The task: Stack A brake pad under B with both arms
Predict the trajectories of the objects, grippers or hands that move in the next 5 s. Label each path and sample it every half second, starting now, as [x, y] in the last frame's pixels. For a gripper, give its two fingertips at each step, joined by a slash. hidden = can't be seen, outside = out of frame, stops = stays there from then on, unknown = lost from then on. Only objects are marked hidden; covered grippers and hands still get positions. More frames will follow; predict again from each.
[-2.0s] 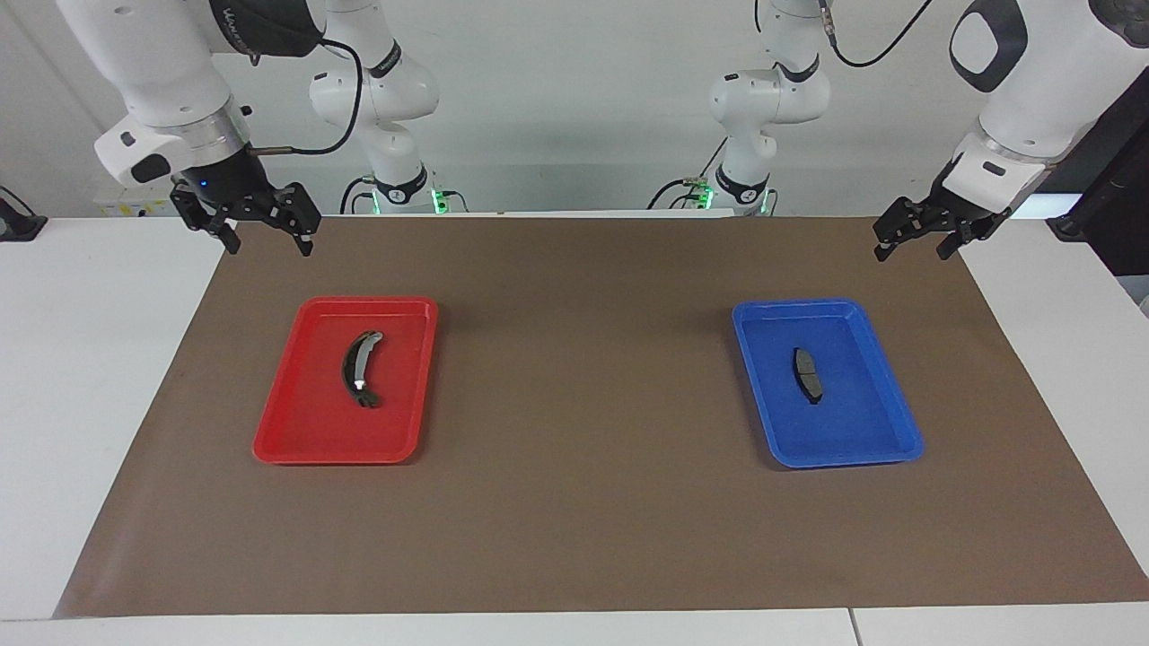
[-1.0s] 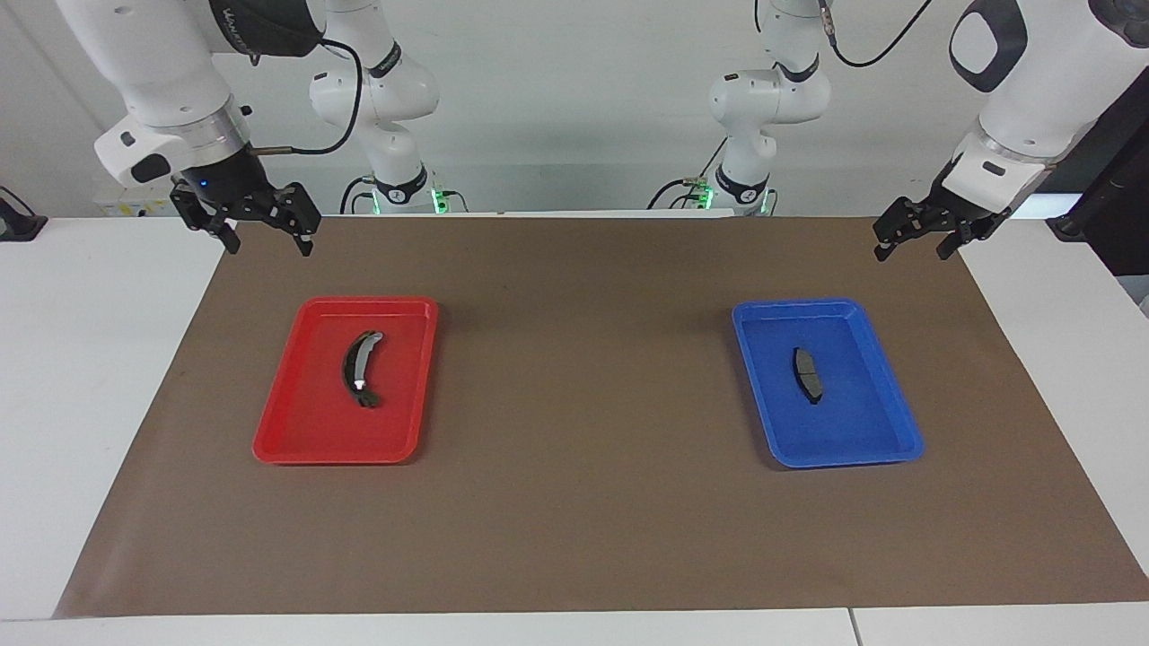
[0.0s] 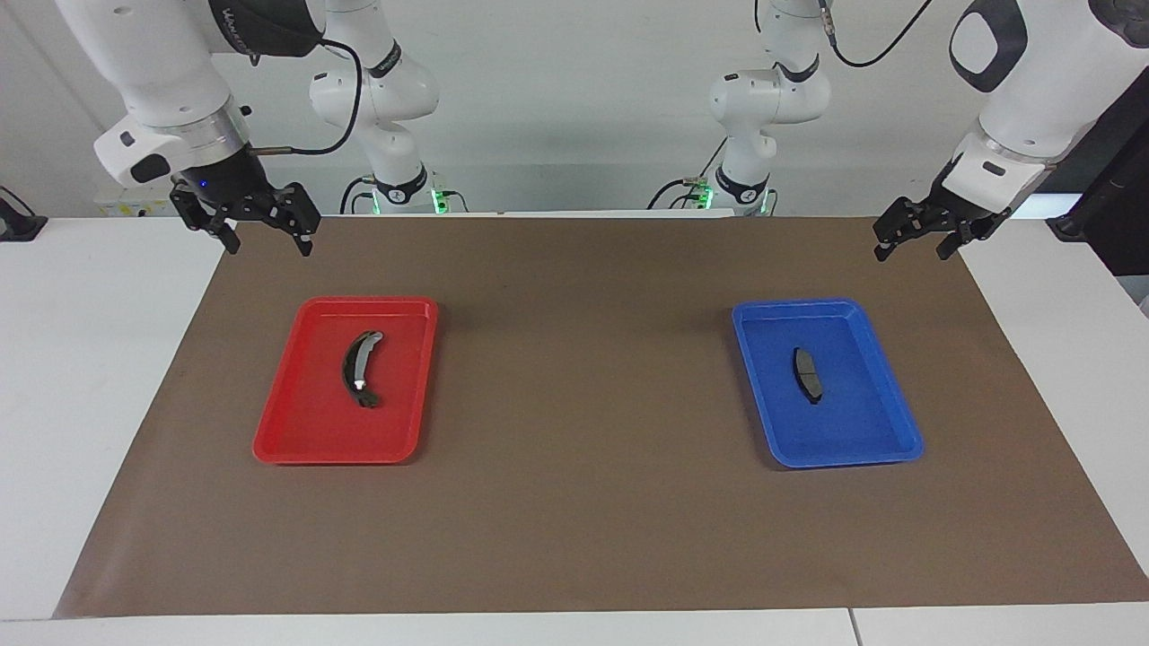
curved brake shoe with silver rib: [363, 368] [363, 368] [363, 368] [363, 368] [363, 368] [363, 368] [363, 368] [361, 368] [350, 368] [444, 355] [539, 358]
small dark gray brake pad: [808, 375] [808, 375] [808, 375] [808, 375] [808, 375] [785, 368] [647, 364] [592, 371] stops
robot's left gripper: [888, 253]/[947, 251] [860, 293]/[914, 291] [809, 350]/[858, 349] [796, 369]/[836, 368] [803, 370]/[821, 370] [780, 359]/[799, 359] [639, 355]/[658, 355] [579, 366]/[602, 367] [635, 360]/[684, 355] [779, 334]/[832, 330] [870, 266]/[927, 264]
robot's right gripper: [236, 248]/[304, 250] [236, 248]/[303, 250] [239, 251]/[306, 253] [297, 315]/[355, 314] [334, 352]/[384, 352] [331, 360]/[379, 359] [332, 359]/[377, 358] [346, 363]/[367, 362] [337, 357]/[360, 358] [417, 341]/[440, 343] [523, 334]/[546, 337]

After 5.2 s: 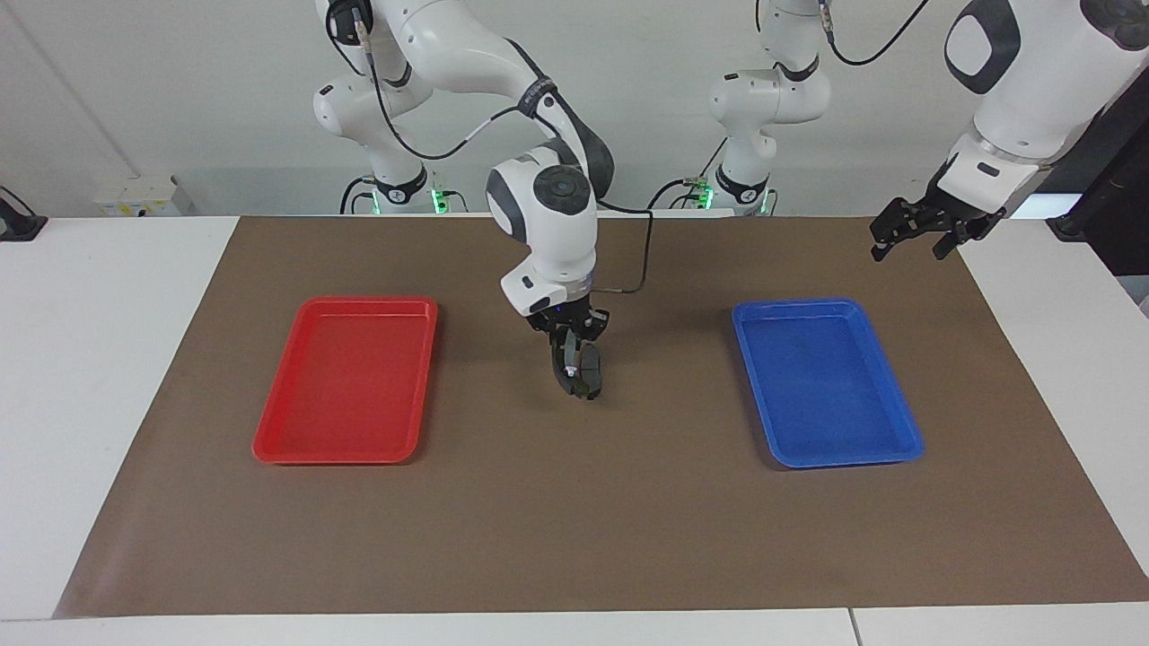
robot's right gripper: [552, 342]/[574, 347] [567, 359]/[588, 364] [566, 355]/[587, 359] [568, 353]/[589, 357] [568, 355]/[589, 358] [566, 355]/[592, 359] [551, 347]/[599, 354] [401, 341]/[458, 349] [306, 291]/[364, 298] [252, 255]/[307, 261] [218, 234]/[283, 239]

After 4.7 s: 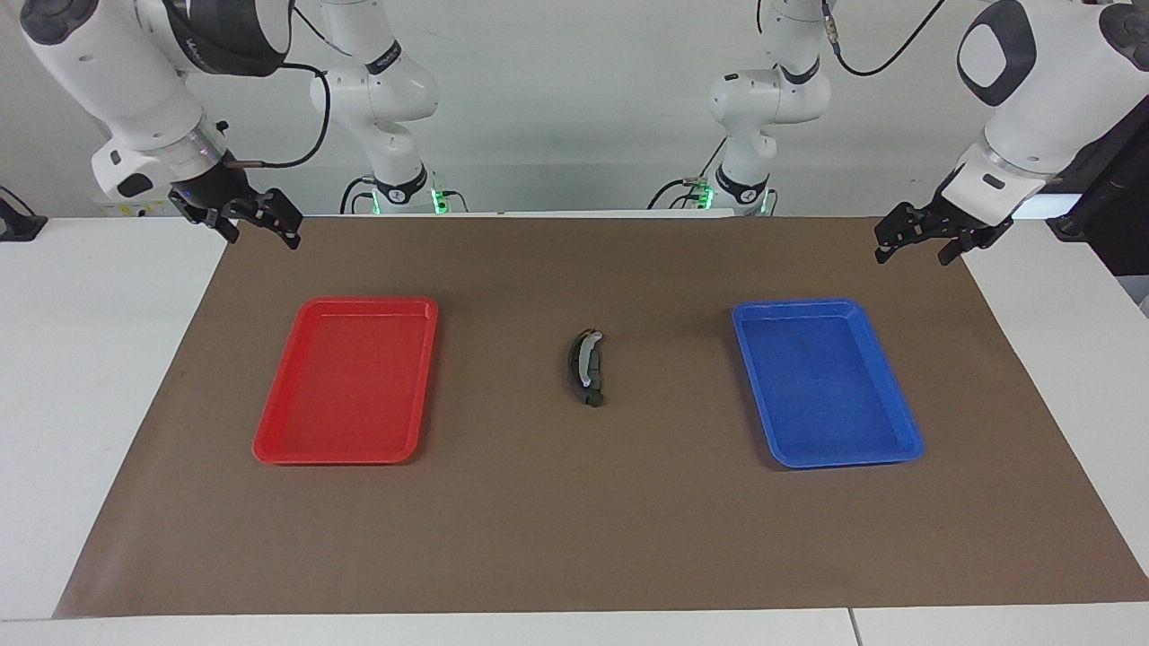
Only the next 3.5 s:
robot's right gripper: [235, 238]/[292, 244] [225, 240]/[293, 243] [236, 235]/[304, 237] [247, 227]/[313, 229] stops

